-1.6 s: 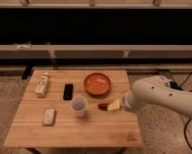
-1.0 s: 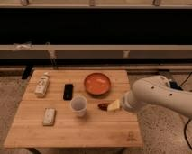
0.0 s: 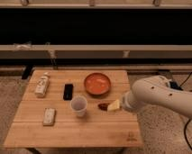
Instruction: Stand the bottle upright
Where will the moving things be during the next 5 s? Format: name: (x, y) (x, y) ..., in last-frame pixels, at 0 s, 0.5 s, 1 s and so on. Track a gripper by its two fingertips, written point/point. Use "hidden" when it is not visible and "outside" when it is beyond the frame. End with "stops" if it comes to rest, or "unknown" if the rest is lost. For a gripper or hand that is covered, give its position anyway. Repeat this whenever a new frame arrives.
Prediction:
robot's right gripper: (110, 109)/(132, 111) (110, 109)/(132, 111) (110, 109)/(132, 111) (110, 109)/(132, 111) (110, 109)/(132, 111) (110, 108)/(132, 111) (103, 101)/(125, 102) (85, 86)/(107, 85) (70, 79)/(92, 75) (51, 76)/(73, 71) (43, 74)/(63, 67)

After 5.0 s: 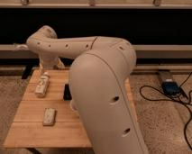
white plastic bottle: (42, 85) (42, 85) (42, 85) (42, 85) (42, 85) (42, 85) hidden hidden (47, 85) (54, 84) (52, 84)
robot's right gripper: (43, 74)/(63, 67) (44, 76)/(63, 69) (40, 79)/(59, 72) (38, 83)/(57, 75) (33, 86)/(52, 79) (30, 88)/(50, 81) (30, 90)/(48, 83) (33, 90)/(51, 83) (42, 87)/(59, 82) (47, 86)/(64, 81) (45, 83)/(61, 76)

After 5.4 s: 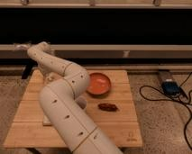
white plastic bottle: (50, 83) (50, 83) (50, 83) (50, 83) (50, 83) (50, 84) (50, 84) (50, 90) (50, 96) (53, 100) (60, 105)
robot's right gripper: (43, 84)/(58, 75) (44, 84)/(58, 75) (44, 84)/(58, 75) (45, 86)/(59, 76) (46, 86)/(59, 77) (50, 84)/(56, 80) (50, 84)/(51, 84) (49, 89)/(50, 88) (51, 95)/(52, 94) (52, 102)/(57, 97) (53, 110)/(66, 97)

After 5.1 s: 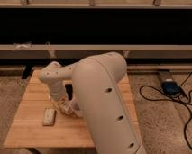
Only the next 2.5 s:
robot's right gripper: (54, 112)/(68, 98) (55, 112)/(69, 98) (50, 108)/(64, 94) (49, 107)/(61, 93) (51, 106)/(62, 91) (53, 107)/(64, 92)

